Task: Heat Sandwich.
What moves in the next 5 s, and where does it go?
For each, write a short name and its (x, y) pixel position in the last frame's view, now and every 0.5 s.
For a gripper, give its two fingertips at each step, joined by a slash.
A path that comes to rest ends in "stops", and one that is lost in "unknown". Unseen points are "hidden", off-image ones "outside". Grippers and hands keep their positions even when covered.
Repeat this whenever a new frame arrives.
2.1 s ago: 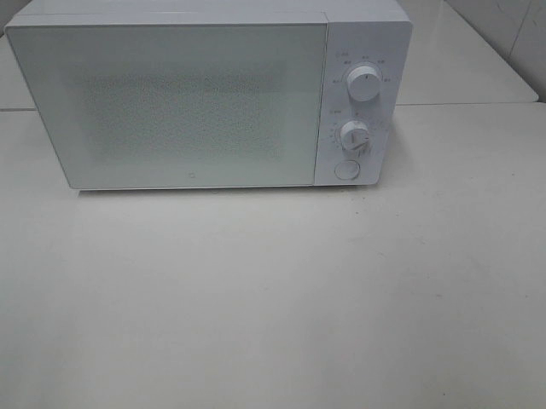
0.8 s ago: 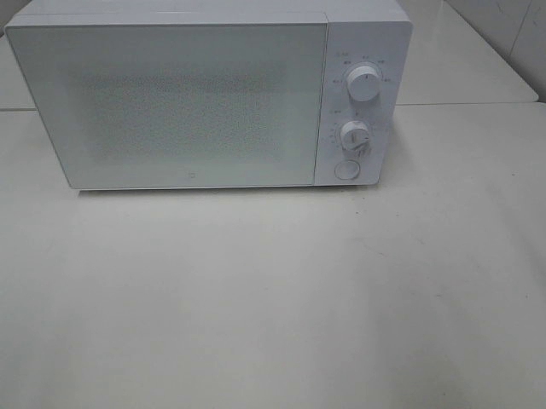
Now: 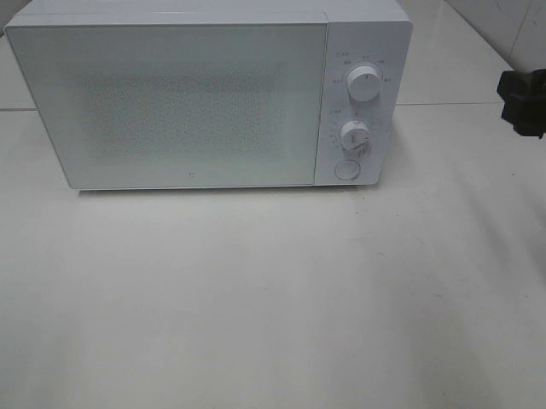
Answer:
black robot gripper: (502, 80)/(510, 75) (444, 119)/(453, 116) (387, 158)/(395, 157) (342, 181)/(351, 181) (335, 182)/(344, 182) (347, 174)/(352, 179) (359, 179)/(361, 186) (363, 185)/(363, 193) (352, 183)/(352, 191) (345, 174)/(345, 180) (347, 166)/(347, 173)

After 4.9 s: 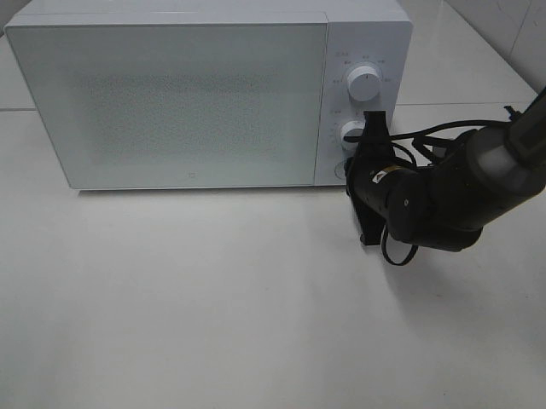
white microwave door: (177, 106) (177, 106) (170, 115) (134, 159) (104, 195) (96, 199) stops
black robot gripper: (347, 166)/(347, 173) (345, 166)/(345, 173) (344, 166)/(344, 173) (343, 166)/(343, 173) (343, 166)/(343, 173) (346, 167)/(346, 174) (358, 175)/(359, 182) (351, 190)/(355, 196) (357, 218)/(363, 225) (363, 247)/(371, 254) (375, 263)/(383, 269)

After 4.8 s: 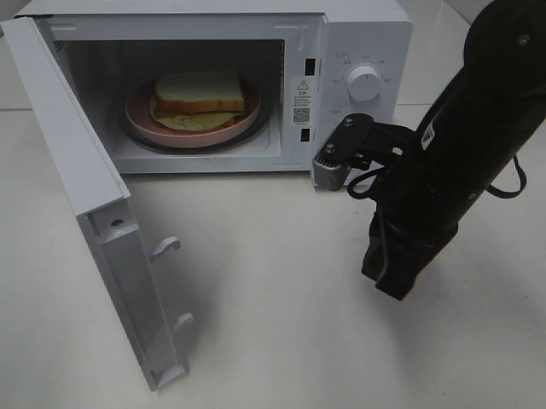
black robot gripper: (367, 264)/(375, 271) (387, 262)/(396, 266) (400, 271)/(409, 273) (382, 261)/(391, 263) (328, 213)/(337, 216) (266, 187)/(273, 190) (238, 174)/(242, 187) (221, 144)/(224, 172) (213, 128)/(215, 163) (215, 125)/(216, 152) (219, 132)/(220, 142)

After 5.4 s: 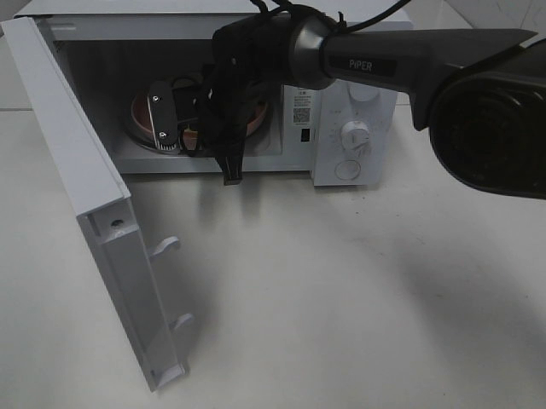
pink plate: (200, 112) (205, 118) (210, 127) (209, 147) (229, 167) (274, 185) (325, 199) (377, 213) (435, 217) (503, 207) hidden
sandwich: (204, 102) (208, 107) (212, 117) (210, 137) (229, 155) (272, 171) (322, 184) (372, 197) (429, 200) (494, 188) hidden
black robot gripper: (222, 133)/(223, 143) (227, 136)/(229, 147) (235, 143)/(239, 153) (245, 160)/(250, 169) (275, 180)/(280, 189) (328, 200)/(334, 211) (388, 218)/(394, 229) (447, 236)/(454, 247) (483, 246)/(491, 257) outside outside

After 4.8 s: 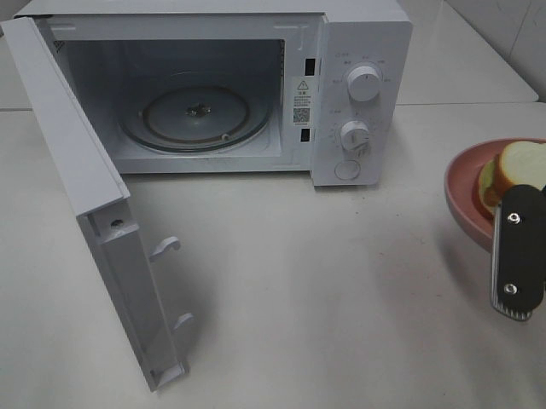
pink plate: (544, 201) hidden hidden hidden hidden hidden hidden hidden (544, 282) (541, 269) (541, 267)
black robot gripper: outside outside outside (528, 210)/(532, 221) (529, 217)/(533, 227) (534, 236)/(538, 246) (533, 254)/(534, 269) (536, 251)/(529, 278) (531, 244)/(516, 281) (505, 223)/(480, 264) (521, 198)/(489, 253)

